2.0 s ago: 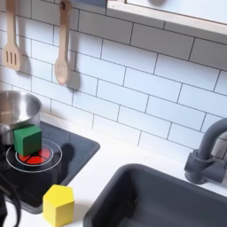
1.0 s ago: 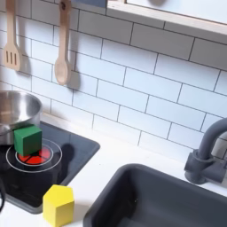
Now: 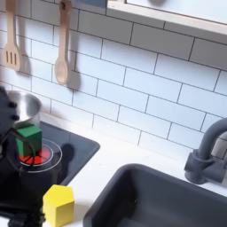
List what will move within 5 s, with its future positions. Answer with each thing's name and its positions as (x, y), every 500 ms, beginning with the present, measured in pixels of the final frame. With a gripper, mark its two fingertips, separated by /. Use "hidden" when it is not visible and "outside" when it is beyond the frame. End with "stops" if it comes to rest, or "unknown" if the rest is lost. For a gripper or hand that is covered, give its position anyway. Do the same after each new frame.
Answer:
black robot gripper: outside outside (0, 194)/(35, 204) (0, 194)/(35, 204) (4, 171)/(50, 176) (11, 155)/(53, 156) (8, 139)/(48, 137) (7, 125)/(46, 121) (10, 111)/(48, 106) (14, 97)/(51, 90) (13, 92)/(50, 85)

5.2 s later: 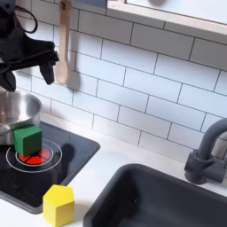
black robot gripper: (12, 91)/(50, 84) (14, 88)/(51, 80) (22, 73)/(56, 63) (25, 54)/(59, 44) (20, 44)/(51, 34) (16, 35)/(39, 27) (20, 27)/(31, 23) (23, 20)/(29, 18) (23, 8)/(29, 6) (22, 3)/(27, 1) outside

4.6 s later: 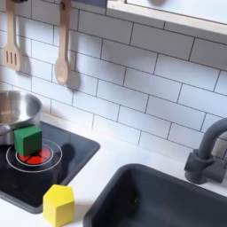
black robot gripper: (21, 3)/(27, 1) outside outside outside (19, 3)/(26, 1) (22, 11)/(29, 8) (16, 33)/(22, 31) (4, 51)/(9, 49) outside outside outside

